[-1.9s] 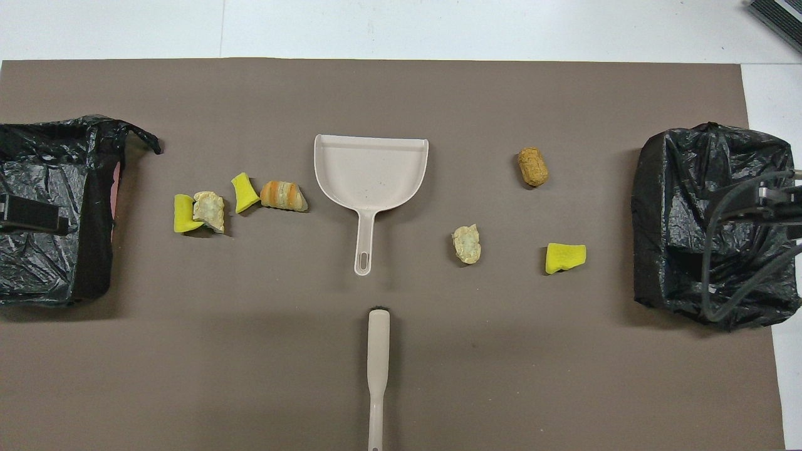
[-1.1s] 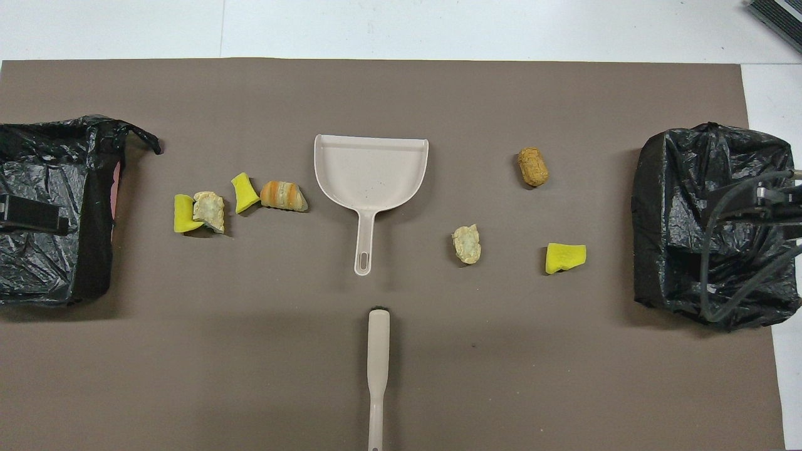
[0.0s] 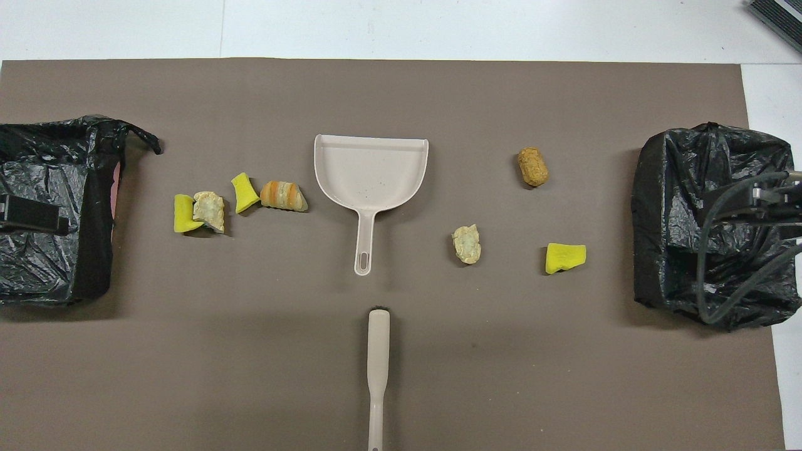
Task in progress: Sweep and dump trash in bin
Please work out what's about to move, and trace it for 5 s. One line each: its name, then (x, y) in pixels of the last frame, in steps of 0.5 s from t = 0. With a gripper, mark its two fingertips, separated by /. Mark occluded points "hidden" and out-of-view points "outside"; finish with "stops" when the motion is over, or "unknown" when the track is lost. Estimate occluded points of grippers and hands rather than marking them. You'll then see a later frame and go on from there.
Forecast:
beige dustpan: (370, 183) (370, 183) (370, 183) (370, 183) (370, 183) (370, 183) (370, 183) (370, 183) (369, 183) (367, 182) (377, 159)
beige hand brush: (377, 378) (377, 378) (377, 378) (377, 378) (377, 378) (377, 378) (377, 378) (377, 378) (377, 381) (366, 388) (353, 394)
robot's left gripper: (58, 226)/outside (59, 226)/outside (96, 234)/(29, 231) (179, 261)/(127, 244) (229, 314)/(181, 292) (319, 356)/(274, 336) (392, 413)/(346, 397) (398, 427)/(362, 418) (378, 421)/(364, 419) (367, 415)/(353, 413) (357, 414)/(343, 412)
robot's right gripper: (780, 231)/(703, 220) (734, 222)/(659, 213) (634, 212)/(565, 202) (519, 218)/(458, 206) (447, 225)/(392, 215) (401, 221)/(351, 214) (384, 222)/(337, 218) (378, 226)/(339, 223) (375, 229)/(341, 227) (367, 228)/(352, 227) (379, 207)/(364, 206)

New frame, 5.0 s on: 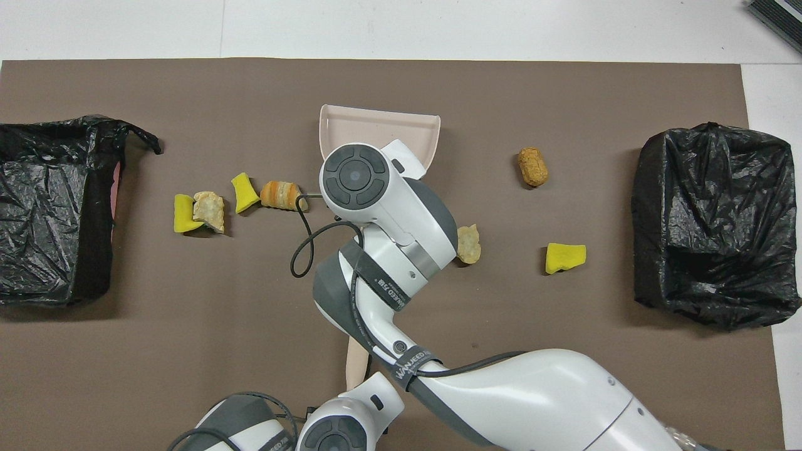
beige dustpan: (377, 159) (379, 153) (382, 146) (396, 150) (406, 170) (398, 183) (390, 194) stops
beige hand brush: (355, 396) (290, 341) (223, 287) (127, 238) (137, 232) (179, 235) (221, 242) (272, 244) (325, 244) (325, 227) (288, 220)
yellow sponge piece: (187, 214) (187, 214) (187, 214) (187, 214) (188, 214) (209, 216) (246, 223) (298, 226) (353, 224) (358, 218) (343, 214)
pale bread chunk: (209, 210) (209, 210) (209, 210) (209, 210) (210, 211) (230, 215) (268, 220) (318, 222) (368, 223) stops
yellow sponge piece: (244, 193) (244, 193) (244, 193) (244, 193) (244, 193) (247, 193) (270, 194) (318, 195) (358, 195) (358, 185) (353, 179)
orange-striped bread piece: (283, 195) (283, 195) (283, 195) (283, 195) (283, 195) (283, 195) (308, 193) (353, 189) (387, 183) stops
robot's left gripper: (358, 414)/(344, 413) (303, 377)/(289, 376) (226, 326)/(210, 325) (133, 277)/(117, 278) (143, 266)/(128, 267) (184, 269)/(170, 268) (221, 275)/(208, 273) (270, 280)/(258, 278) (330, 280)/(317, 279) (341, 262)/(327, 262) (300, 251)/(287, 254)
robot's right gripper: (379, 208)/(363, 207) (396, 196)/(381, 200) (427, 177)/(415, 187) (450, 163)/(444, 177) (455, 160)/(455, 175) (447, 171)/(448, 186) (440, 182)/(441, 196) stops

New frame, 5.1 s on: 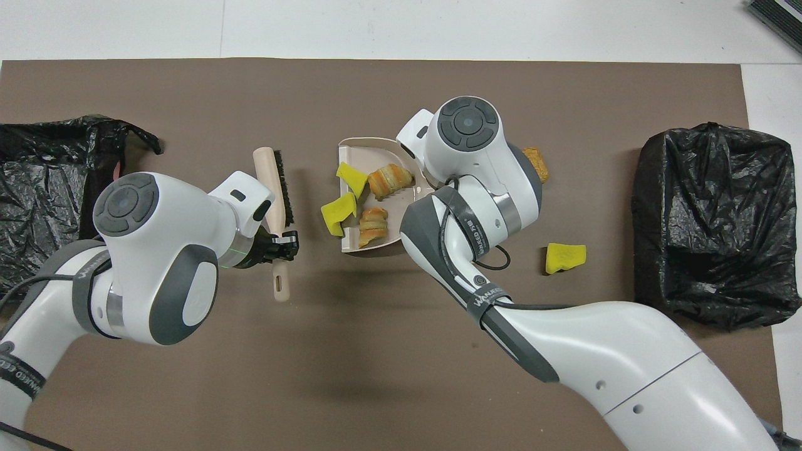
beige dustpan: (390, 194) (390, 194) (390, 194) (385, 188) (382, 178) (382, 175) (388, 180) (391, 182) (391, 182) (393, 180) (421, 155)
beige hand brush: (274, 219) (309, 236) (341, 243) (306, 235) (286, 231) (275, 221) (286, 213) (321, 216) (317, 217) (278, 251) (320, 329)
yellow sponge piece: (338, 213) (339, 213) (372, 215) (376, 212) (375, 204) (375, 203) (381, 207) (383, 208) (385, 208) (386, 207) (411, 185)
pale bread chunk: (372, 225) (372, 225) (388, 224) (386, 221) (381, 214) (380, 212) (387, 215) (390, 217) (391, 217) (392, 216) (420, 192)
yellow sponge piece: (352, 178) (352, 178) (375, 182) (339, 172) (327, 154) (325, 149) (331, 154) (358, 156) (372, 156) (375, 154) (405, 128)
orange-striped bread piece: (390, 180) (390, 180) (399, 174) (395, 168) (394, 158) (395, 156) (400, 161) (402, 163) (402, 163) (405, 160) (435, 136)
robot's left gripper: (289, 252)/(276, 255) (312, 268)/(299, 269) (358, 279)/(345, 279) (312, 266)/(299, 267) (289, 265)/(276, 267) (285, 253)/(272, 254) (288, 244)/(276, 245) (334, 250)/(321, 249) (316, 246)/(303, 245) (284, 283)/(270, 284) (328, 360)/(314, 361)
robot's right gripper: (438, 181)/(439, 195) (438, 181)/(439, 195) (438, 181)/(439, 195) (433, 176)/(434, 191) (432, 170)/(432, 184) (435, 167)/(434, 181) (440, 172)/(441, 186) (443, 172)/(444, 187) (443, 172)/(444, 187) (445, 171)/(446, 185) (480, 150)/(479, 166)

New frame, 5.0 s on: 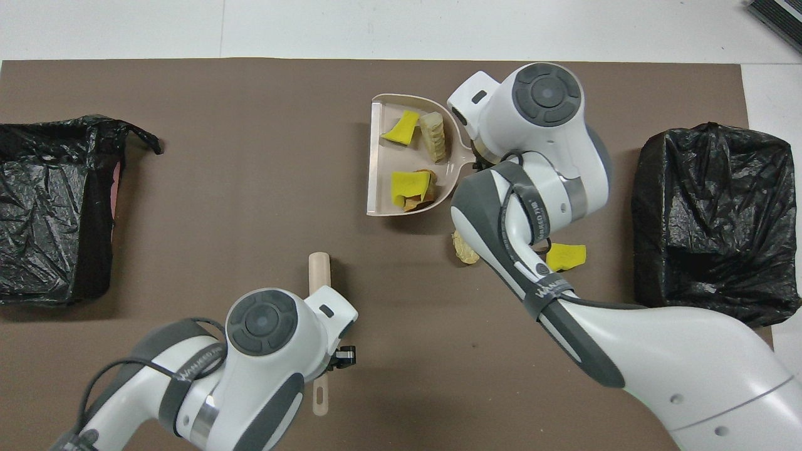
beige dustpan: (419, 155) (495, 149) (593, 163) (693, 191) (751, 213) (778, 228) (784, 238) (793, 241) (798, 234) (798, 221) (788, 204)
beige hand brush: (320, 328) (348, 355) stops
yellow sponge piece: (409, 185) (478, 182) (570, 193) (668, 219) (726, 238) (753, 253) (745, 257) (707, 256) (706, 287) (714, 287) (714, 287)
pale bread chunk: (417, 192) (494, 188) (585, 206) (680, 232) (741, 251) (771, 264) (763, 269) (761, 269) (713, 267) (703, 273) (703, 273)
yellow sponge piece: (402, 128) (480, 120) (581, 134) (676, 161) (736, 182) (762, 196) (772, 205) (735, 205) (685, 200) stops
orange-striped bread piece: (432, 137) (514, 131) (615, 149) (712, 176) (775, 196) (798, 210) hidden (737, 229) (681, 269) stops
robot's left gripper: (326, 358)/(312, 359) (361, 392)/(348, 393) (364, 385)/(343, 388) (359, 337)/(311, 347) (307, 262)/(259, 270) (220, 200)/(169, 203) (152, 173)/(94, 169) (131, 170)/(69, 165) (88, 174)/(18, 166) (84, 196)/(14, 186) (81, 195)/(10, 186)
robot's right gripper: (477, 151)/(477, 166) (567, 149)/(565, 166) (671, 177)/(667, 194) (777, 206)/(773, 223) outside outside outside outside outside outside outside

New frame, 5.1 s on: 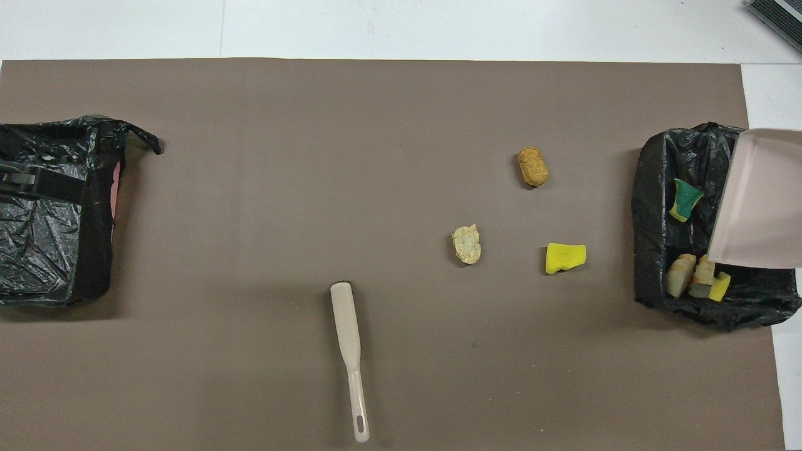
beige dustpan: (787, 202) (697, 157) (587, 138) (481, 140) (408, 149) (363, 166) (344, 177) (347, 177) stops
robot's left gripper: (81, 195)/(10, 186) (81, 195)/(10, 186) (81, 195)/(10, 186) (81, 195)/(10, 186) (81, 195)/(10, 186) (81, 195)/(10, 186) (81, 195)/(10, 186) (81, 195)/(10, 186) (81, 195)/(10, 186) (85, 200)/(16, 191) (129, 192)/(66, 181)
robot's right gripper: outside (774, 179)/(762, 196) (634, 185)/(616, 196) (500, 196)/(482, 200) (415, 206)/(397, 207) (369, 218)/(353, 218) (350, 227)/(334, 228) (354, 225)/(338, 225) (353, 224)/(338, 225) (358, 217)/(325, 217) (385, 272)/(343, 272)

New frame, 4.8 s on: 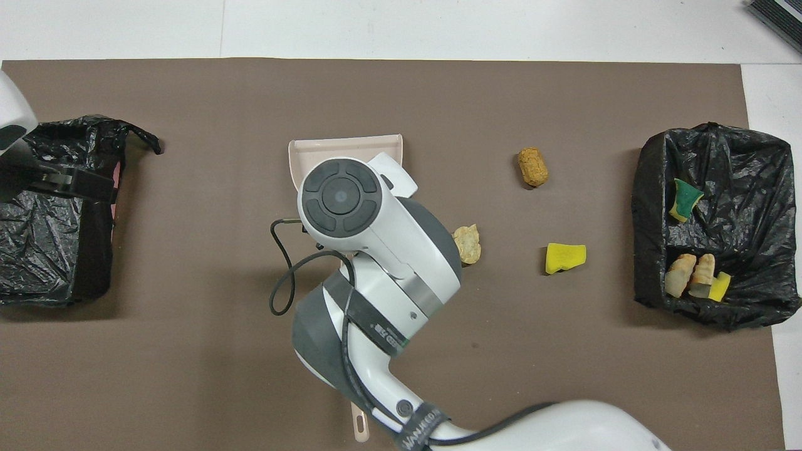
beige dustpan: (347, 183) (347, 183) (347, 183) (347, 183) (347, 183) (347, 183) (347, 183) (345, 179) (294, 154) (264, 186) (277, 231)
beige hand brush: (350, 357) (350, 357) (350, 357) (353, 357) (360, 361) (393, 371) (459, 371) (543, 347) (585, 326) (584, 301) (541, 276)
yellow sponge piece: (565, 257) (565, 257) (565, 257) (565, 257) (565, 257) (565, 257) (565, 257) (565, 257) (565, 257) (562, 256) (523, 247)
robot's left gripper: (110, 194)/(45, 184) (170, 187)/(114, 175) (246, 178)/(197, 168) (275, 184)/(226, 176) (348, 207)/(301, 200) (373, 234)/(329, 229) (365, 244)/(330, 242) (349, 239)/(333, 239) (265, 219)/(249, 214) (195, 234)/(186, 222) (190, 265)/(186, 249)
robot's right gripper: (377, 235)/(336, 234) (388, 354)/(347, 357) (374, 394)/(340, 399) (372, 393)/(343, 397) (363, 399)/(350, 399) (395, 417)/(381, 416) (460, 422)/(446, 418) (536, 391)/(522, 384) (584, 367)/(571, 360) (578, 342)/(565, 337) (541, 309)/(528, 305)

